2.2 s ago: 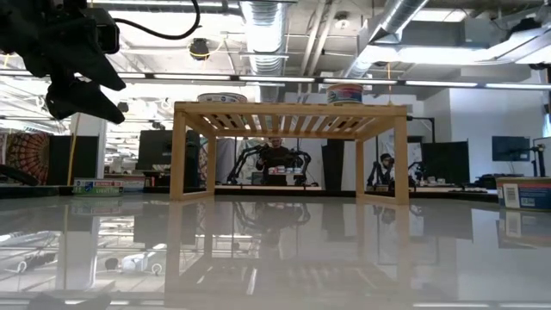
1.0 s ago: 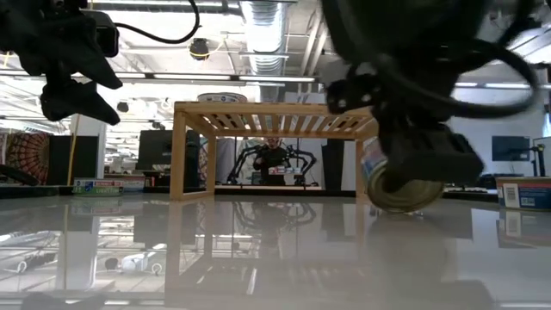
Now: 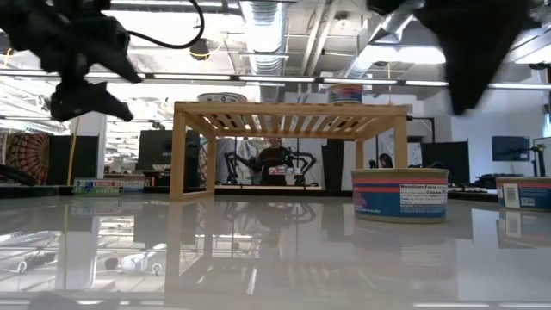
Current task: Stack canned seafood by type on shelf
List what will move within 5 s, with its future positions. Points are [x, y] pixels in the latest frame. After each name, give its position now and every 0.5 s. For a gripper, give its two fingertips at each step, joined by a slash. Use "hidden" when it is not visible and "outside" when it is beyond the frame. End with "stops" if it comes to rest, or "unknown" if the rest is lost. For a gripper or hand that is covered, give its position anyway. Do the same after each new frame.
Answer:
robot's left gripper: [133, 115]/[141, 83] [179, 97]/[189, 61] [246, 111]/[263, 74] [287, 143]/[319, 109] [318, 163]/[354, 130] [312, 168]/[348, 138] stops
robot's right gripper: [461, 120]/[475, 112] outside [479, 92]/[499, 119] [447, 91]/[460, 125] [442, 139]/[462, 164] [419, 177]/[440, 195] [415, 177]/[427, 189] [415, 178]/[421, 183] stops

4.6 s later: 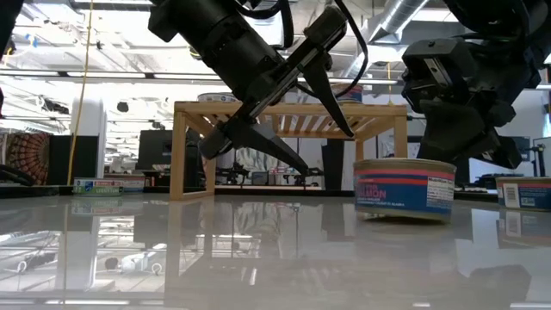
blue and pink salmon can: [405, 190] [402, 187] [400, 185] [399, 183] [399, 181] [399, 180] [401, 182] [403, 186] [409, 182] [415, 175] [419, 174]
robot's left gripper: [312, 171]/[350, 137] [312, 171]/[351, 136] [328, 172]/[366, 135] [351, 194]/[389, 151] [355, 188]/[391, 145] [358, 183]/[392, 139] [363, 176]/[395, 133] [368, 173]/[400, 127] [357, 180]/[387, 134] [398, 188]/[418, 136] [407, 188]/[423, 138]
robot's right gripper: [418, 180]/[418, 180] [414, 179]/[416, 180] [416, 184]/[417, 185] [416, 183]/[417, 184] [416, 184]/[418, 185] [417, 184]/[418, 185] [417, 179]/[418, 180] [422, 180]/[423, 181] [429, 182]/[430, 183] [435, 187]/[436, 188] [439, 187]/[441, 188]

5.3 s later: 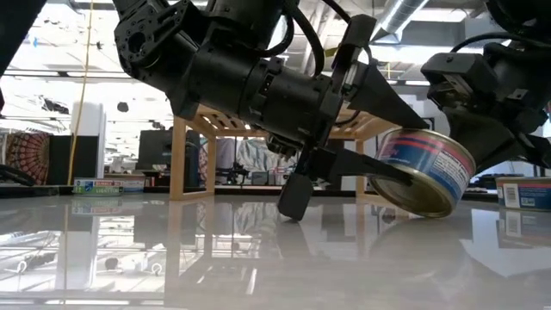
blue and pink salmon can: [421, 173] [430, 156] [416, 101] [368, 49] [331, 68] [323, 82] [319, 90] [317, 92] [314, 92] stops
robot's left gripper: [410, 184]/[423, 143] [417, 172]/[431, 130] [403, 105]/[418, 63] [351, 26]/outside [323, 69]/[331, 46] [312, 86]/[322, 64] [307, 90]/[319, 69] [304, 91]/[316, 71] [302, 93]/[314, 73] [296, 100]/[314, 74] [300, 98]/[319, 70]
robot's right gripper: [438, 183]/[440, 184] [443, 141]/[444, 142] [477, 113]/[478, 114] [476, 113]/[477, 115] [458, 112]/[459, 114] [434, 113]/[435, 114] [425, 112]/[426, 113] [417, 100]/[418, 101] stops

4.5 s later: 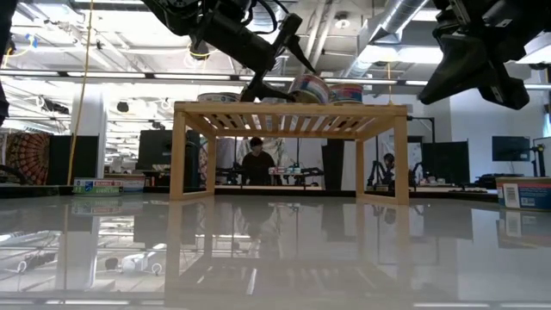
blue and pink salmon can: [309, 91] [312, 92] [313, 93] [305, 96] [304, 96] [304, 96] [304, 96] [304, 96] [304, 96] [298, 99] [296, 105]
robot's left gripper: [296, 100]/[314, 74] [300, 98]/[319, 70] [302, 95]/[323, 66] [293, 97]/[318, 74] [300, 91]/[326, 64] [316, 77]/[338, 44] [299, 33]/[321, 10] [304, 40]/[325, 19] [302, 83]/[321, 78] [295, 96]/[312, 99] [296, 96]/[315, 95]
robot's right gripper: [421, 100]/[422, 101] [421, 100]/[422, 101] [424, 99]/[425, 100] [424, 99]/[425, 100] [424, 99]/[425, 100] [422, 99]/[423, 101] [419, 101]/[420, 102] [413, 103]/[414, 105] [401, 89]/[401, 91] stops

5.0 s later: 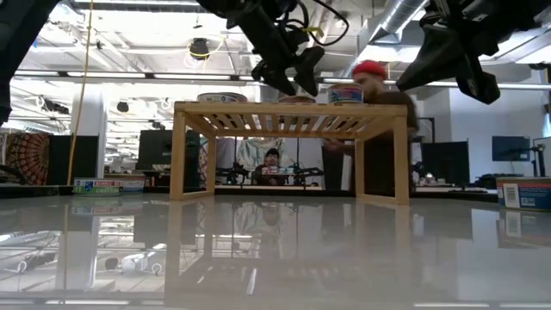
robot's left gripper: [296, 96]/[315, 95] [289, 85]/[308, 85] [266, 89]/[280, 97] [263, 95]/[280, 100] [262, 84]/[280, 87] [277, 94]/[292, 90] [276, 105]/[292, 107] [281, 100]/[298, 102] [284, 97]/[301, 98] [276, 75]/[294, 71] [255, 43]/[277, 27]

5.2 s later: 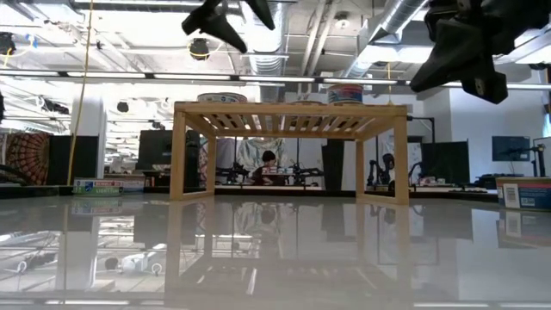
blue seafood can with barcode: [532, 194] [532, 194] [532, 194] [532, 194] [532, 194] [532, 194] [532, 194] [532, 194] [523, 194] [513, 194] [505, 194]
robot's left gripper: [248, 50]/[273, 29] [243, 53]/[269, 16] [245, 72]/[276, 37] [279, 101]/[311, 66] [239, 109]/[259, 69] [217, 105]/[232, 64] stops
robot's right gripper: [412, 87]/[413, 89] [431, 83]/[433, 92] [446, 81]/[445, 102] [463, 91]/[463, 111] [423, 99]/[428, 109] [485, 141]/[494, 142] [506, 169]/[519, 167] [517, 183]/[529, 179] [501, 181]/[510, 180] [469, 148]/[478, 149] [509, 164]/[518, 161]

